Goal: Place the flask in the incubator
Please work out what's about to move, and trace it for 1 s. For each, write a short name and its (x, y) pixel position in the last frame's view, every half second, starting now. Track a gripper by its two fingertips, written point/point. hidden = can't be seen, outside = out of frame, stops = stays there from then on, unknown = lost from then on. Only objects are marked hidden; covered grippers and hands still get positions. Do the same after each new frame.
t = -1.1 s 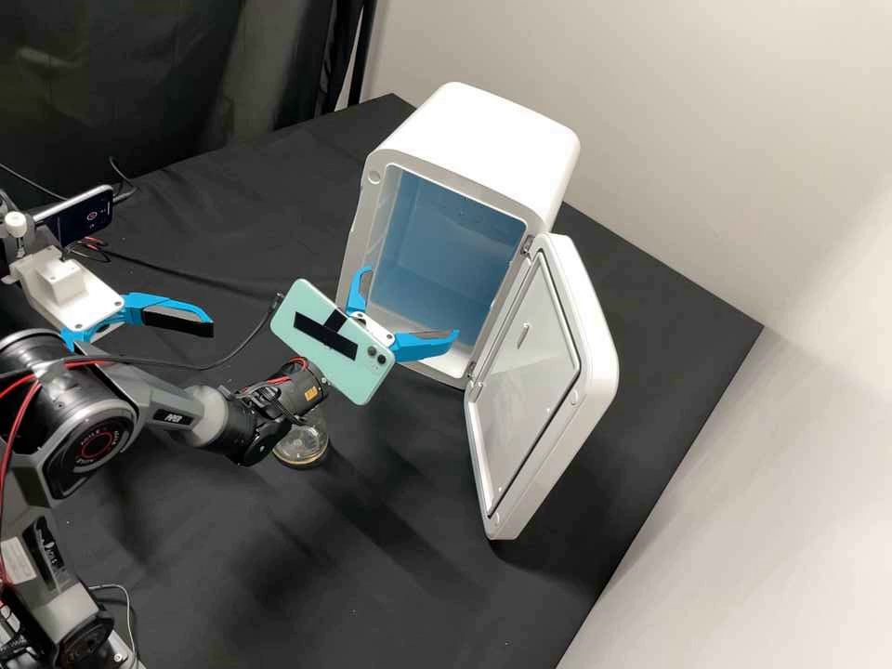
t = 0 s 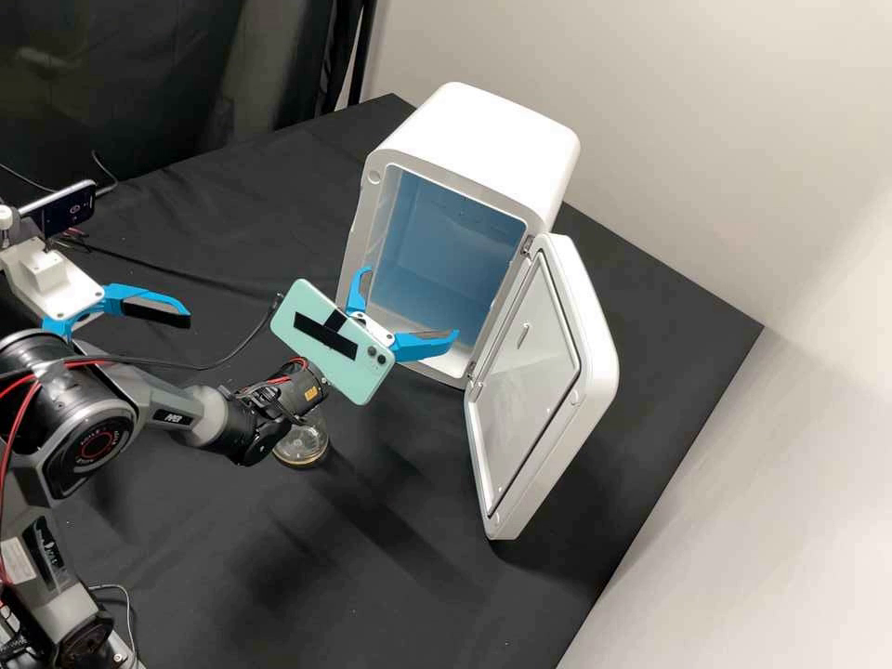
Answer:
left gripper: (190, 322)/(125, 387) (170, 319)/(105, 385) (164, 338)/(98, 403)

